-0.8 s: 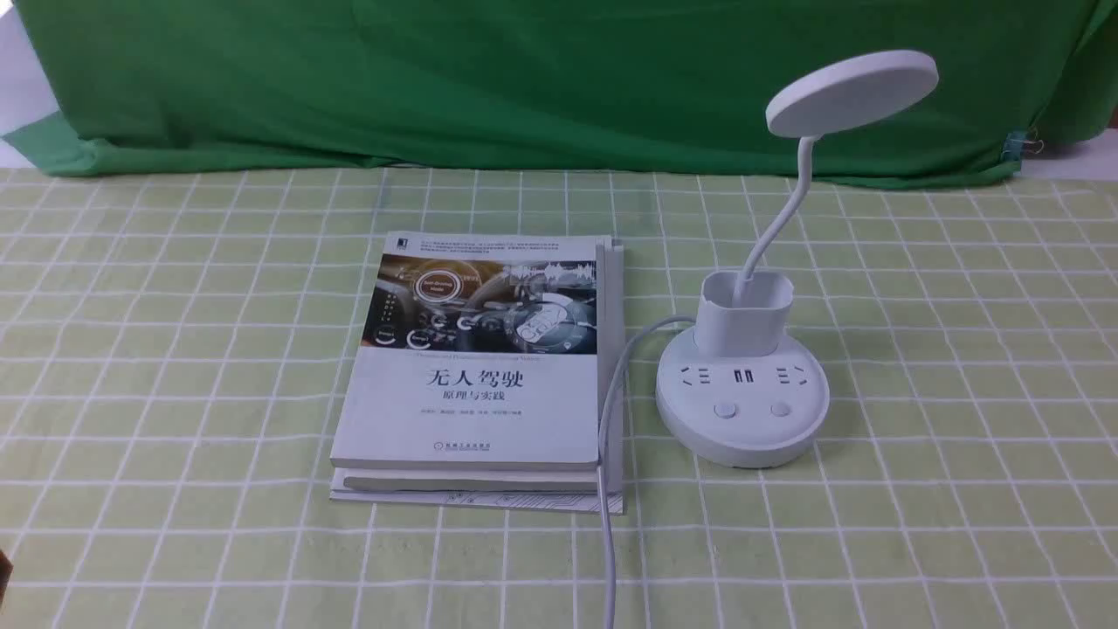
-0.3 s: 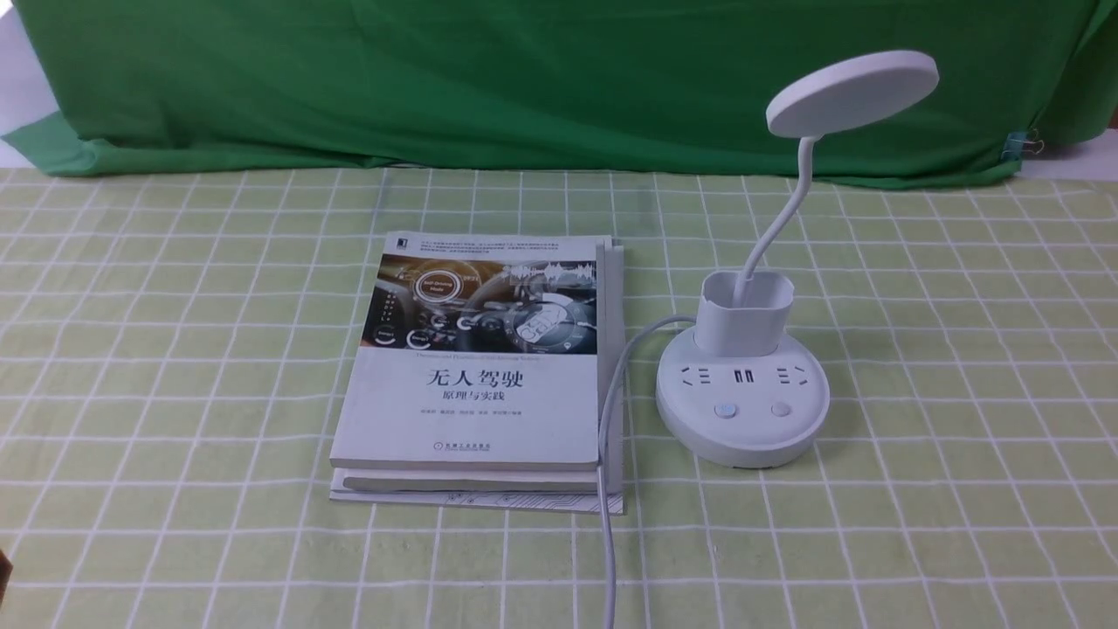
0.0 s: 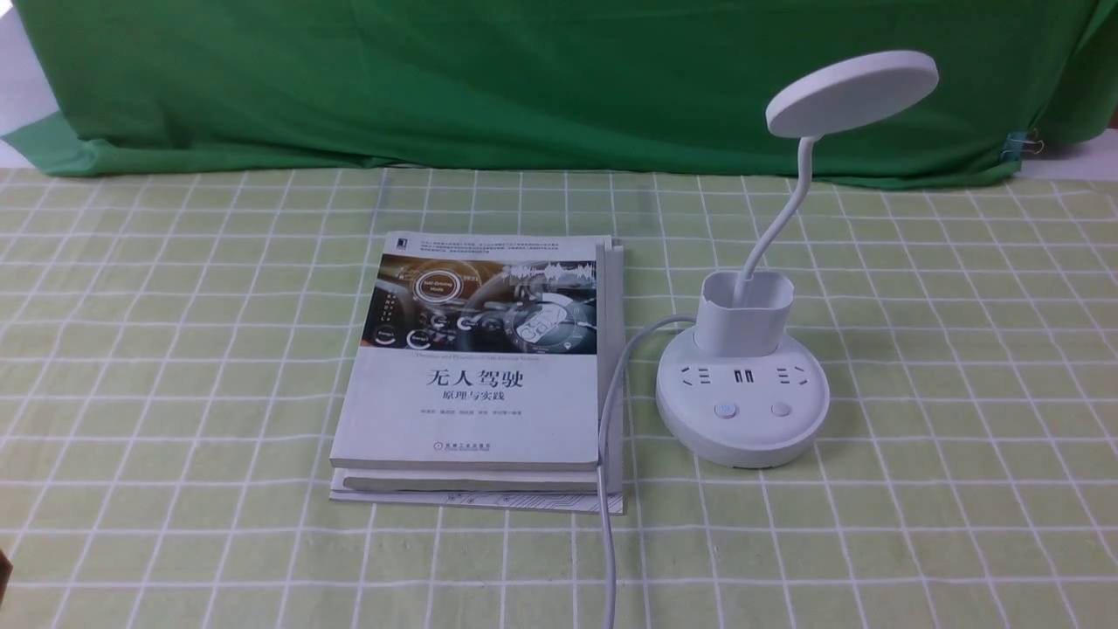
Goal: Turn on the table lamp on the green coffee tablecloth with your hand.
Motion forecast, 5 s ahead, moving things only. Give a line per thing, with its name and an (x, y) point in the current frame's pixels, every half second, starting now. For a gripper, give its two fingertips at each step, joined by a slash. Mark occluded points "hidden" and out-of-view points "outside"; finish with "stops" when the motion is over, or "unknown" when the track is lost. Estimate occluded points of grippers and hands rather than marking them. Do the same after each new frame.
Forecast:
robot's right gripper: outside outside (1081, 457)/(1086, 456) (829, 395)/(832, 393) (783, 387)/(786, 385) (783, 391)/(786, 389) (795, 364)/(798, 363) (875, 447)/(878, 445) (981, 476)/(990, 473) (1073, 393)/(1077, 392) outside

